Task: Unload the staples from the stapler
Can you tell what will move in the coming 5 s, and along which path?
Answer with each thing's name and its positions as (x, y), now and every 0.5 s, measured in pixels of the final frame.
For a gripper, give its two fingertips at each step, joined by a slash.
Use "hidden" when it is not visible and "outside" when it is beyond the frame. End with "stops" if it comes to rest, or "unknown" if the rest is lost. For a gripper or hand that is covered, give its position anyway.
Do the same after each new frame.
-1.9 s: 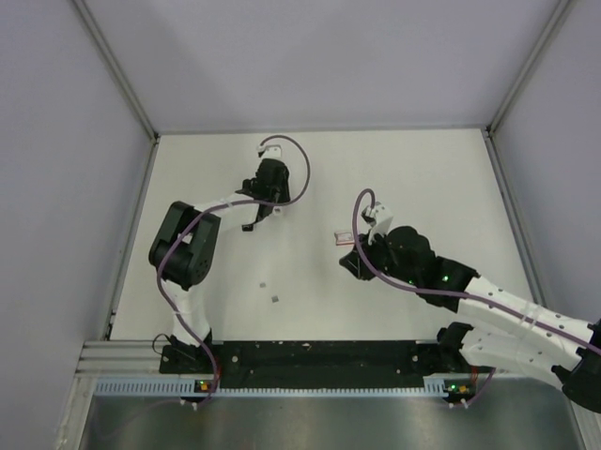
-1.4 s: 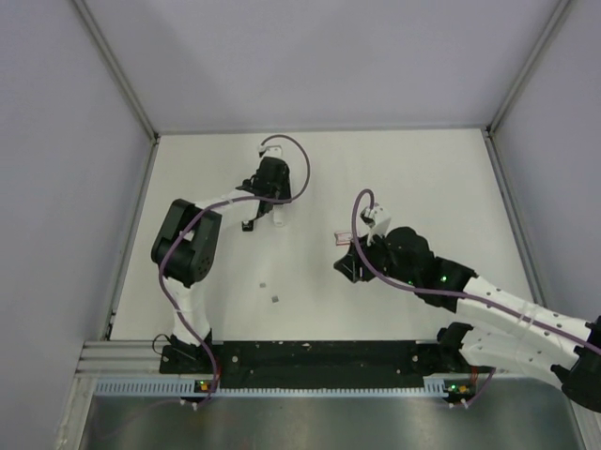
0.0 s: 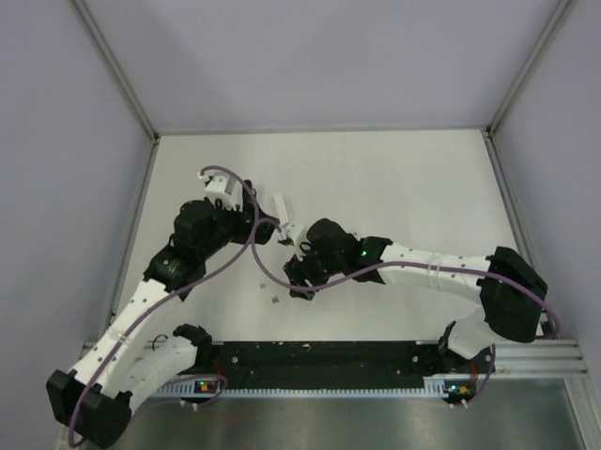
robot's left gripper: (249, 215)/(277, 219) (213, 237)/(245, 237) (201, 246)/(235, 243) (203, 247)/(236, 246) stops
robot's right gripper: (291, 294)/(300, 278) (283, 310)/(287, 289) (278, 313)/(275, 291) (275, 313)/(272, 296) (273, 308)/(270, 293) (276, 307)/(274, 294) (273, 304)/(272, 297) (273, 301)/(273, 297) (286, 270)/(287, 267) (343, 234)/(346, 232) (374, 237)/(376, 236)

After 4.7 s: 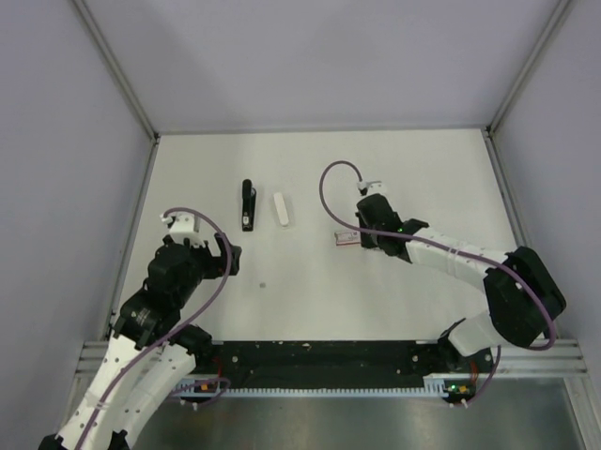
robot's left gripper: (205, 249)/(238, 248) (206, 249)/(239, 248) (206, 249)/(239, 248) (206, 249)/(239, 248) (206, 249)/(239, 248) (206, 249)/(239, 248) (206, 249)/(239, 248) (199, 249)/(232, 248) (196, 247)/(230, 247) (193, 247)/(227, 249) (192, 248)/(225, 250)
robot's right gripper: (364, 235)/(367, 235) (378, 237)/(381, 237) (382, 238)/(384, 239) (380, 238)/(383, 239) (379, 239)/(383, 239) (375, 239)/(382, 239) (328, 241)/(337, 237) (279, 260)/(287, 252) (259, 282)/(271, 276) (252, 283)/(266, 278) (255, 286)/(268, 283)

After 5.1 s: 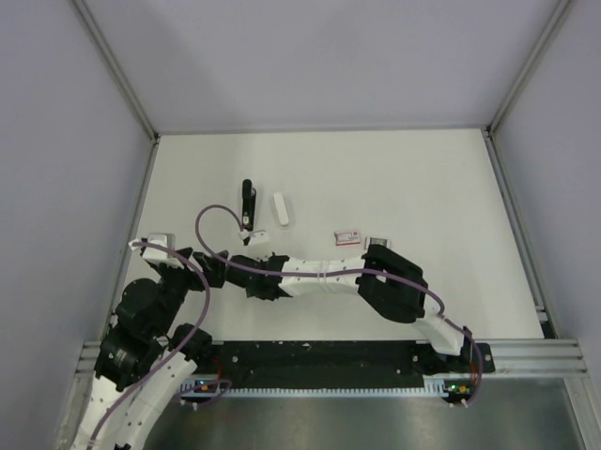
robot's left gripper: (192, 248)/(226, 250) (191, 249)/(225, 251) (191, 250)/(224, 252) (190, 250)/(224, 252) (189, 249)/(224, 250) (191, 249)/(226, 249) (192, 249)/(226, 249) (192, 249)/(227, 248) (192, 249)/(227, 248) (192, 249)/(227, 248) (206, 250)/(240, 253)
robot's right gripper: (255, 286)/(267, 283) (257, 286)/(264, 285) (258, 284)/(261, 283) (282, 282)/(285, 281) (339, 253)/(342, 253) (368, 240)/(371, 240) (372, 235)/(374, 235) (374, 239)/(377, 239) (374, 242)/(377, 242) (371, 241)/(379, 242) (373, 233)/(383, 234)

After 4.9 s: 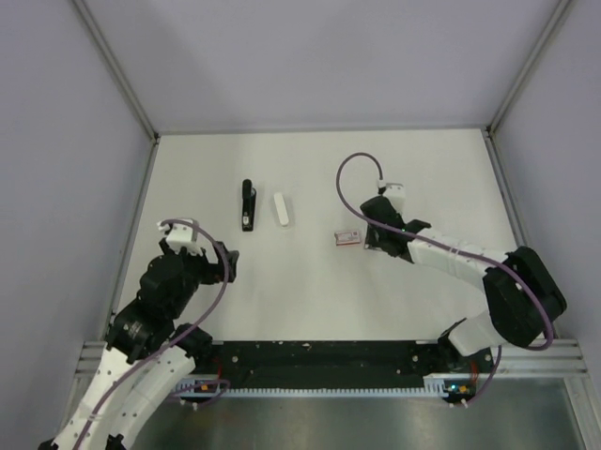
robot's left gripper: (203, 249)/(237, 252) (247, 243)/(276, 250) (287, 236)/(313, 243) (300, 239)/(325, 246) (305, 236)/(330, 243) (308, 236)/(332, 243) (310, 235)/(334, 243) (321, 234)/(345, 241) (321, 231)/(346, 236) (326, 227)/(351, 230) (330, 230)/(354, 231)
robot's right gripper: (373, 234)/(382, 235) (378, 229)/(390, 230) (391, 243)/(400, 245) (390, 241)/(397, 242) (391, 242)/(395, 243) (389, 243)/(392, 244) (390, 244)/(391, 244) (391, 244)/(391, 244) (392, 241)/(392, 241) (390, 237)/(390, 237) (385, 233)/(385, 233)

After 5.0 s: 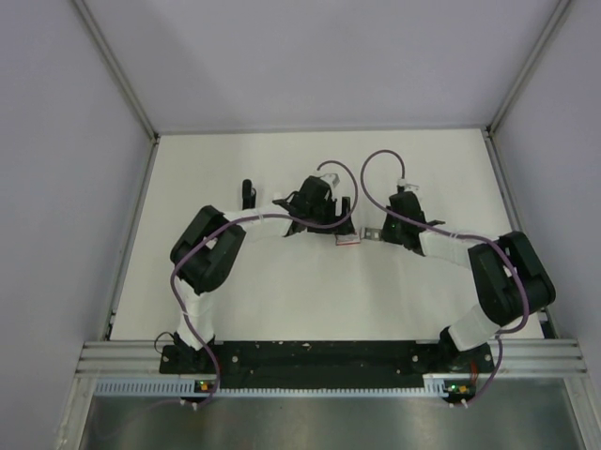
larger grey staple strip: (374, 234) (370, 236) (365, 254) (369, 258) (366, 252) (363, 248) (360, 245) (359, 245) hidden hidden hidden
smaller grey staple strip: (371, 234) (367, 236) (363, 254) (366, 258) (363, 252) (360, 247) (357, 245) (356, 245) hidden hidden hidden
red and white staple box sleeve: (347, 238) (345, 240) (339, 247) (338, 247) (338, 247) (337, 245) (336, 244) (338, 244) (342, 243) (346, 243) (351, 244)
inner box tray with staples: (374, 234) (370, 236) (365, 254) (369, 258) (366, 252) (363, 248) (360, 245) (359, 245) hidden hidden hidden
robot's left gripper: (330, 230)/(354, 231) (331, 234)/(353, 235) (319, 252)/(341, 253) (315, 250)/(339, 252) (316, 240)/(339, 242) (319, 238)/(342, 240) (325, 237)/(347, 238) (326, 237)/(348, 239) (331, 239)/(353, 241) stops
robot's right gripper: (385, 233)/(385, 233) (379, 235)/(379, 235) (374, 254)/(374, 254) (382, 257)/(382, 257) (377, 251)/(377, 251) (373, 247)/(373, 247) (371, 245)/(371, 245) (366, 243)/(366, 243) (357, 241)/(358, 241) (356, 242)/(358, 242) (364, 239)/(368, 240)

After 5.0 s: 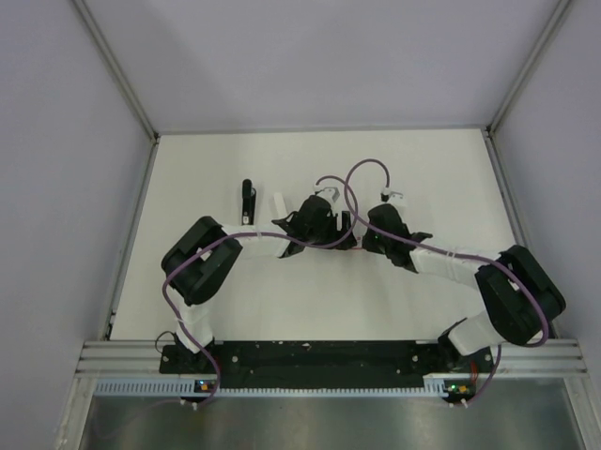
red and white staple box sleeve: (350, 244) (355, 246) (358, 247) stops
robot's left gripper: (334, 242)/(356, 243) (334, 242)/(356, 243) (335, 242)/(357, 244) (348, 245)/(369, 248) (348, 243)/(369, 247) (348, 242)/(370, 246) (349, 243)/(367, 247) (350, 244)/(366, 248) (347, 244)/(365, 248) (321, 239)/(346, 244) (298, 216)/(329, 226)
robot's right gripper: (364, 239)/(367, 240) (370, 245)/(374, 245) (373, 244)/(380, 245) (373, 245)/(380, 246) (374, 246)/(381, 247) (379, 244)/(387, 245) (382, 254)/(382, 254) (375, 250)/(375, 250) (378, 250)/(381, 251) (383, 234)/(404, 237) (378, 222)/(411, 224)

